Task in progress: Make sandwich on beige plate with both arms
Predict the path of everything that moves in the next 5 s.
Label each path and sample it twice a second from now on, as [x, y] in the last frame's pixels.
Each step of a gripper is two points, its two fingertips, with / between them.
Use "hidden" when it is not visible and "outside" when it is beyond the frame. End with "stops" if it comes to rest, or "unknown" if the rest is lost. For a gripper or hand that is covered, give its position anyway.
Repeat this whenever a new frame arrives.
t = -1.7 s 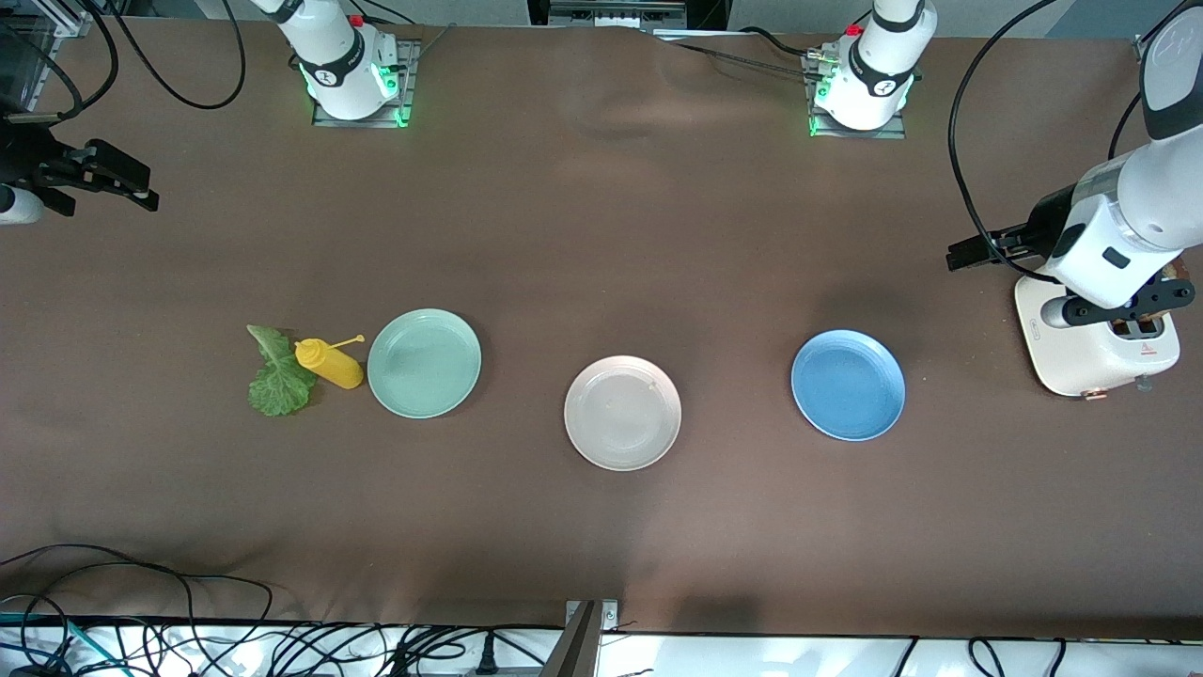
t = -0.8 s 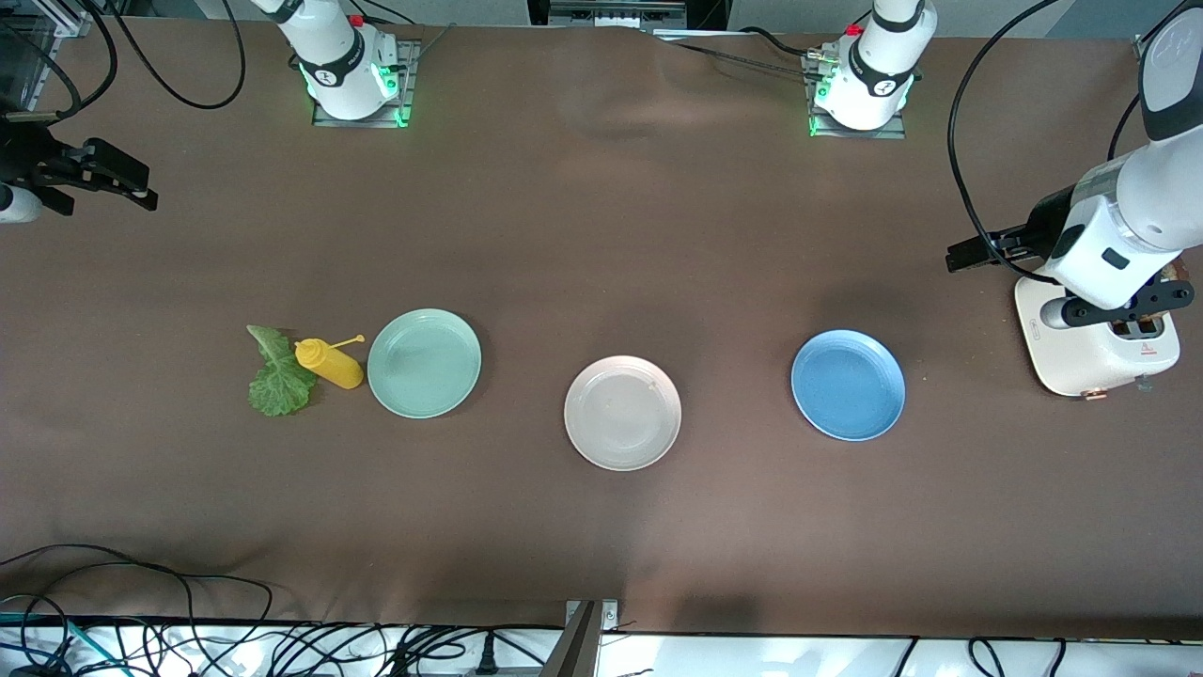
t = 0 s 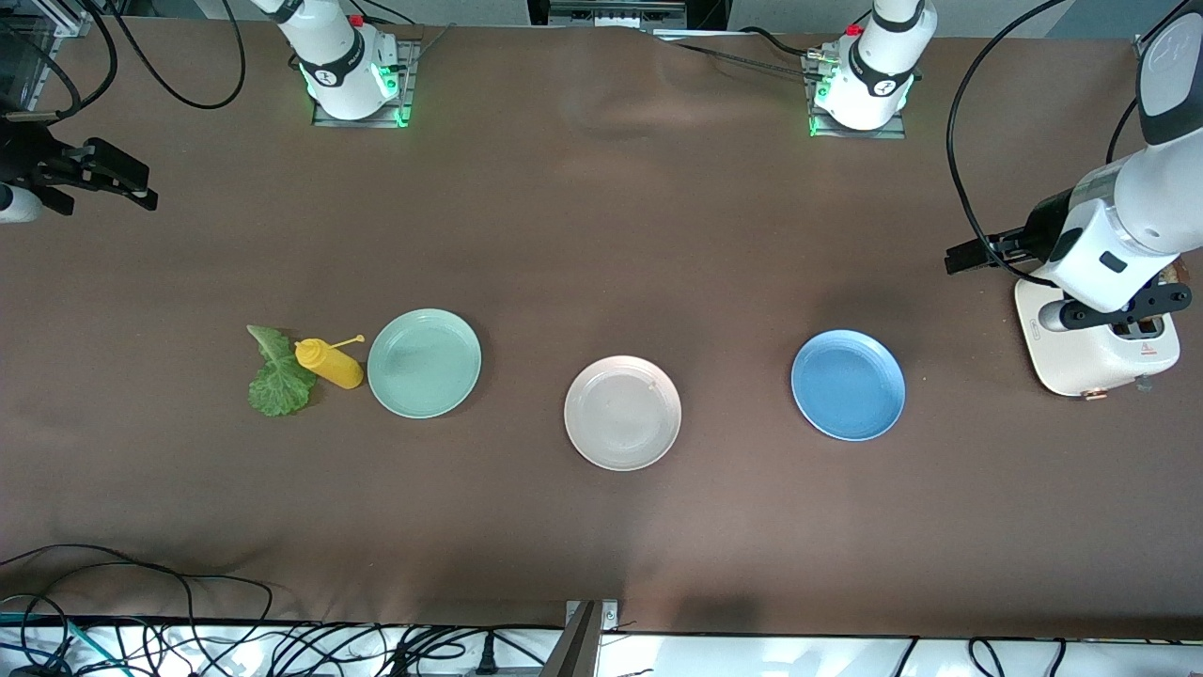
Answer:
robot's left gripper: [949, 265]/[1017, 253] [949, 265]/[1017, 253] [949, 265]/[1017, 253] [947, 267]/[1016, 255] [952, 268]/[1020, 255] [972, 272]/[1039, 257] [1061, 280]/[1123, 255] [1106, 291]/[1165, 271] [1120, 289]/[1175, 276] [1106, 282]/[1158, 272] [1124, 273]/[1141, 270]

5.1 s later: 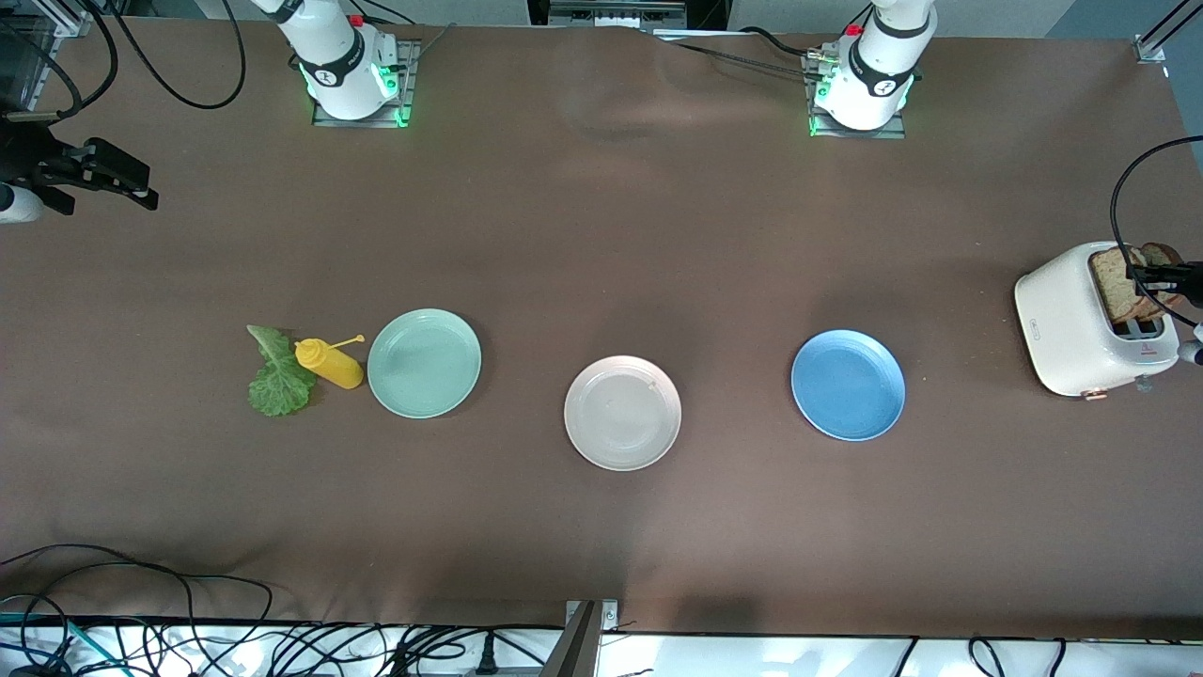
slice of bread: [1120, 288] [1132, 288] [1139, 283] [1037, 290] [945, 295] [841, 320] [761, 340] [705, 369] [661, 364] [625, 386] [607, 403]
robot's left gripper: [1130, 271]/[1139, 270] [1154, 265]/[1163, 264] [1170, 251]/[1177, 251] [1057, 262]/[1063, 260] [958, 267]/[963, 265] [839, 287]/[845, 285] [757, 310]/[761, 308] [701, 341]/[705, 338] [658, 336]/[662, 333] [617, 361]/[621, 358] [601, 375]/[605, 373]

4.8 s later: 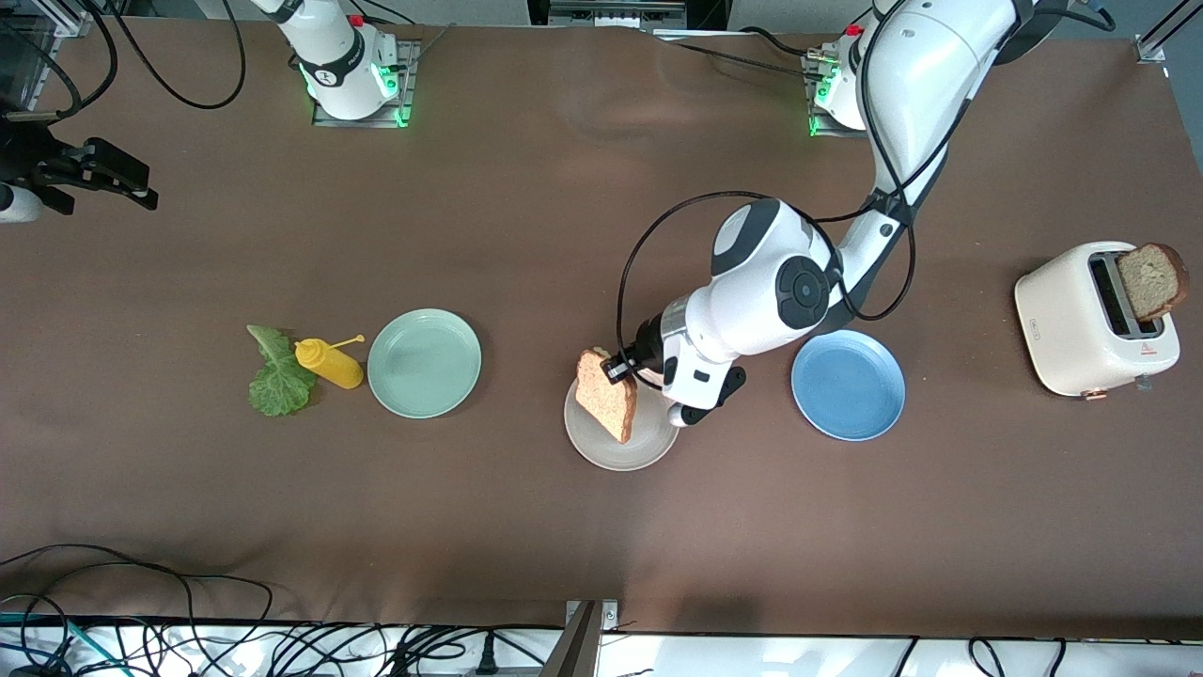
slice of bread: [605, 395] [609, 412] [609, 421] [612, 423] [613, 428] [612, 429] [610, 426] [611, 419] [616, 409] stops
robot's left gripper: [602, 366]/[606, 364] [607, 385]/[610, 382] [603, 394]/[607, 392] [603, 395]/[607, 392] [609, 405]/[612, 402] [598, 397]/[602, 394] [598, 399]/[605, 394] [592, 412]/[626, 388] [622, 413]/[661, 383] [701, 418]/[741, 383] [797, 408]/[844, 374]

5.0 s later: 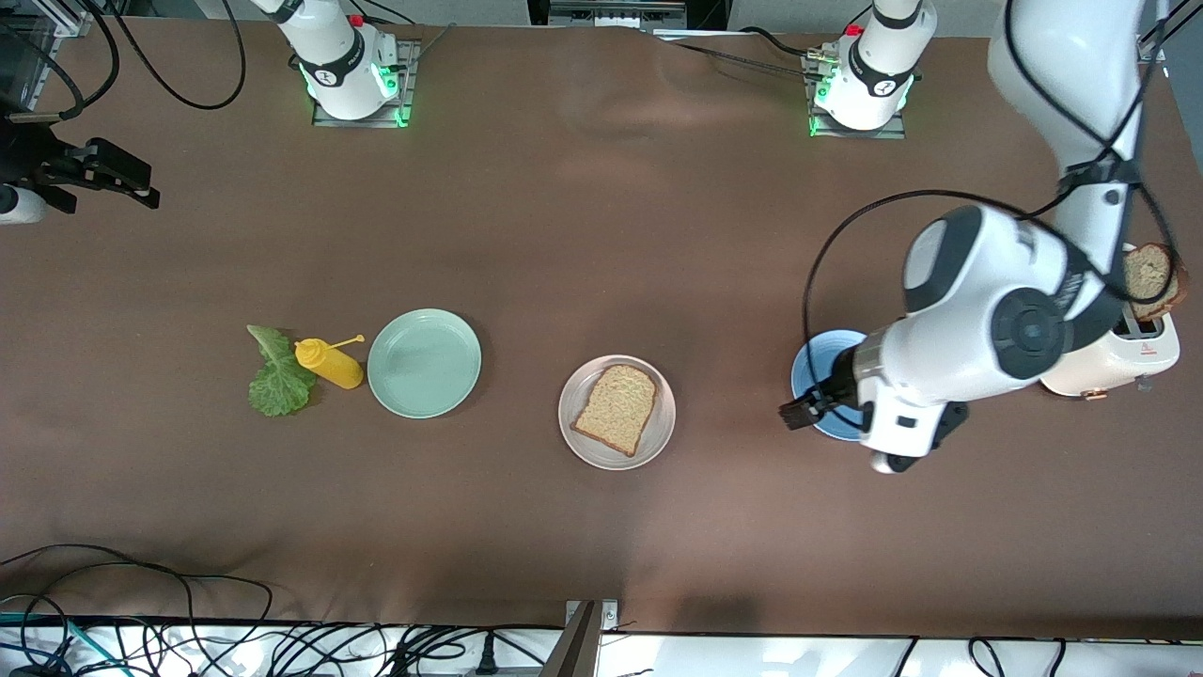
green lettuce leaf: [280, 374] [280, 374] [280, 374] [280, 374] [280, 374] [280, 374] [281, 377] [277, 381] [256, 373] [222, 335] [321, 337]
robot's left gripper: [786, 409]/[833, 375] [921, 363]/[983, 334] [978, 352]/[1043, 325] [991, 349]/[1059, 329] [989, 347]/[1058, 328] [983, 331]/[1053, 315] [976, 328]/[1047, 314] [973, 327]/[1043, 314] [975, 327]/[1046, 313] [981, 327]/[1052, 312] [989, 328]/[1059, 312]
robot's right gripper: [76, 205]/[153, 201] [90, 215]/[165, 211] [129, 275]/[196, 270] [155, 338]/[216, 330] [220, 353]/[272, 342] [243, 351]/[291, 333] [248, 360]/[294, 339] [266, 356]/[281, 348] [250, 340]/[254, 338] [220, 295]/[223, 294] [284, 285]/[288, 284]

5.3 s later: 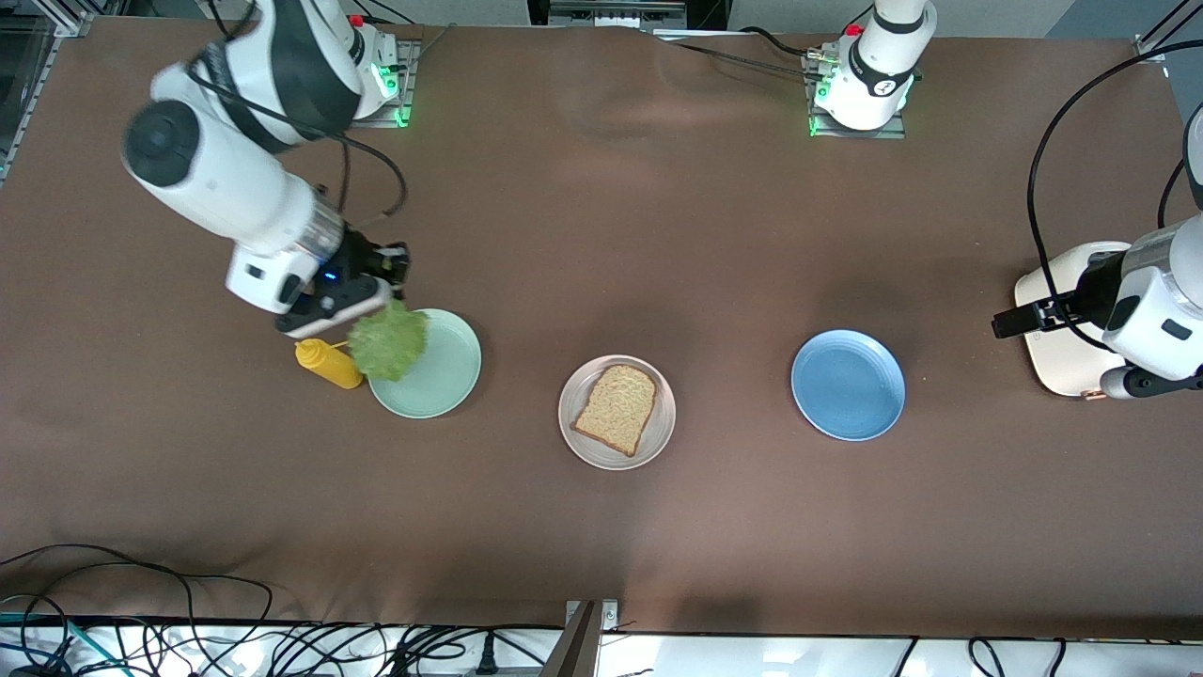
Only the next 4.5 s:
green lettuce leaf: [389, 338] [463, 357] [537, 375] [605, 392] [608, 399] [611, 407] stops
robot's left gripper: [996, 328]/[1066, 312] [998, 328]/[1068, 313] [1000, 327]/[1071, 313] [1000, 327]/[1070, 313] [998, 326]/[1068, 313] [996, 326]/[1066, 313] [996, 326]/[1066, 313] [996, 326]/[1066, 313] [996, 326]/[1066, 313] [1053, 323]/[1124, 312]
robot's right gripper: [391, 297]/[394, 296] [519, 336]/[522, 335] [595, 350]/[598, 349] [618, 357]/[621, 357] [619, 367]/[622, 367] [629, 374]/[632, 374] [628, 380]/[631, 380] [610, 389]/[633, 383] [593, 393]/[644, 382] [542, 376]/[595, 367]

